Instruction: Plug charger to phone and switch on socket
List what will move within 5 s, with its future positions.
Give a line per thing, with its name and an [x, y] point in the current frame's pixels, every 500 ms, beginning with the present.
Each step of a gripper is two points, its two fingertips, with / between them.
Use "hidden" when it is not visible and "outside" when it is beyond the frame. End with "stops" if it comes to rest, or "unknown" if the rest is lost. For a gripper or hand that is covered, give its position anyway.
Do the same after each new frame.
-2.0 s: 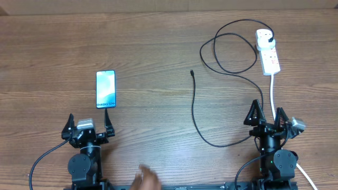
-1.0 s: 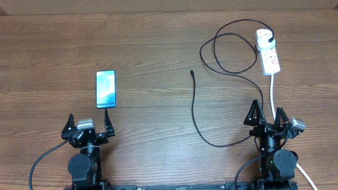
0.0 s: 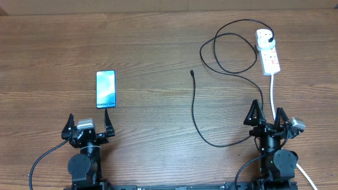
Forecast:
robot's left gripper: [73, 115]/[103, 110] [73, 115]/[103, 110] [73, 115]/[103, 110] [73, 115]/[103, 110] [73, 114]/[103, 109] [71, 113]/[101, 108] [68, 110]/[99, 105] [65, 100]/[98, 96] [74, 94]/[105, 90] [91, 88]/[117, 84] [92, 89]/[117, 83]
robot's right gripper: [256, 102]/[278, 108] [256, 102]/[278, 108] [256, 102]/[278, 108] [256, 102]/[278, 108] [256, 102]/[278, 108] [256, 102]/[278, 108] [256, 102]/[278, 108] [256, 102]/[278, 108] [256, 102]/[278, 108] [256, 101]/[278, 108] [249, 100]/[275, 103]

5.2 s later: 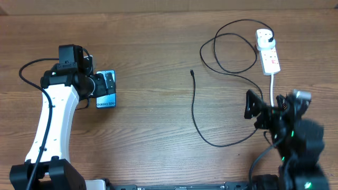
blue-screen Galaxy phone: [106, 89] [106, 89] [106, 89] [106, 89] [106, 89] [106, 89] [106, 89] [107, 89] [107, 87] [105, 84] [105, 81]
robot's left gripper: [87, 94]/[112, 87] [85, 92]/[109, 86] [93, 92]/[114, 86] [93, 91]/[114, 85] [96, 94]/[117, 88] [96, 92]/[117, 86] [97, 92]/[117, 86] [99, 92]/[114, 88] [99, 92]/[114, 88] [98, 87]/[112, 82] [97, 84]/[111, 79]
robot's right gripper: [249, 92]/[276, 96] [237, 67]/[263, 73] [231, 69]/[255, 76] [230, 73]/[255, 80] stops

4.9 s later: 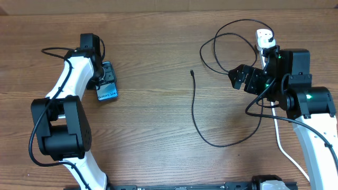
blue-screen Galaxy phone: [105, 81] [105, 81] [105, 80] [106, 77] [111, 75] [118, 73] [128, 72] [142, 71] [149, 72] [148, 72] [140, 75]
robot's left gripper: [97, 84]/[111, 80] [97, 84]/[111, 80] [97, 84]/[111, 79] [98, 79]/[112, 73] [105, 76]/[117, 67] [114, 81]/[123, 68] [129, 79]/[135, 64] [147, 79]/[153, 64] [151, 80]/[156, 65] [150, 80]/[156, 65] [138, 84]/[144, 70]
robot's right gripper: [230, 74]/[255, 81] [230, 74]/[255, 81] [230, 74]/[255, 81] [230, 74]/[255, 81] [230, 75]/[254, 81] [230, 74]/[254, 82] [230, 73]/[254, 82] [230, 73]/[254, 82] [227, 71]/[250, 80] [195, 69]/[215, 74] [173, 70]/[192, 76]

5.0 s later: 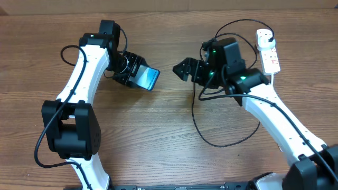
blue-screen Galaxy phone: [140, 75] [135, 77] [135, 77] [137, 78] [142, 79] [145, 78] [153, 75] [161, 71] [167, 55] [165, 41] [162, 39]
robot's left gripper: [138, 84]/[144, 70] [134, 85]/[140, 71] [134, 85]/[140, 71] [137, 86]/[143, 72] [142, 87]/[149, 73] [142, 86]/[149, 72] [145, 78]/[147, 74] [145, 71]/[148, 65] [144, 58]/[149, 49] [146, 53]/[150, 45] [146, 46]/[149, 36]
robot's right gripper: [173, 70]/[192, 76] [154, 78]/[168, 81] [144, 81]/[152, 84] [145, 78]/[152, 80] [146, 80]/[153, 82] [149, 82]/[150, 83] [149, 84]/[149, 84] [157, 79]/[157, 79] [171, 57]/[171, 57] [170, 49]/[170, 49] [164, 44]/[164, 44]

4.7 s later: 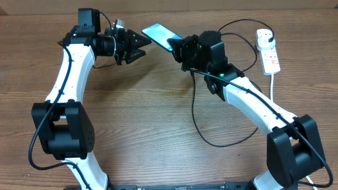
blue-screen Galaxy phone: [164, 39] [161, 40] [159, 42] [155, 42] [153, 42] [151, 42] [142, 41] [139, 47] [140, 52] stops
robot's left gripper: [145, 51]/[149, 42] [149, 45]/[152, 35] [147, 42]/[149, 35] [147, 39]/[148, 33] [148, 36]/[148, 35] [147, 33]/[147, 33] [140, 32]/[140, 32] [138, 40]/[138, 40] [141, 43]/[141, 43] stops
robot's right gripper: [168, 43]/[168, 43] [160, 46]/[160, 46] [159, 47]/[159, 47] [156, 46]/[156, 46] [155, 46]/[155, 46] [155, 43]/[156, 52] [162, 43]/[174, 61] [192, 65]/[206, 72] [195, 60]/[207, 63] [192, 69]/[201, 70] [190, 74]/[197, 74]

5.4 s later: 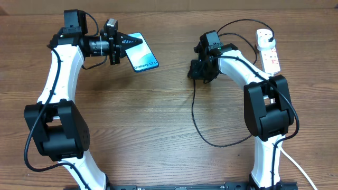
blue-screen Galaxy phone: [140, 52] [140, 52] [140, 53] [138, 52] [134, 50] stops
black charger cable plug: [192, 73] [192, 73] [185, 72] [180, 69] [179, 66] [175, 74] [171, 79] [163, 80] [160, 76] [155, 78] [152, 80]
robot's left gripper: [141, 43]/[141, 43] [141, 43]/[141, 43] [141, 43]/[141, 43] [140, 41]/[140, 41] [135, 38]/[135, 38] [135, 38]/[135, 37] [135, 37]/[135, 37] [135, 37]/[135, 37] [135, 36]/[135, 36] [135, 36]/[135, 36] [139, 37]/[139, 37]
robot's right gripper: [190, 76]/[196, 76] [191, 76]/[193, 76] [186, 77]/[186, 77] [179, 71]/[179, 71] [183, 71]/[183, 71] [176, 80]/[176, 80] [179, 81]/[179, 81] [163, 88]/[163, 88] [161, 81]/[161, 81] [153, 87]/[153, 87] [153, 85]/[153, 85]

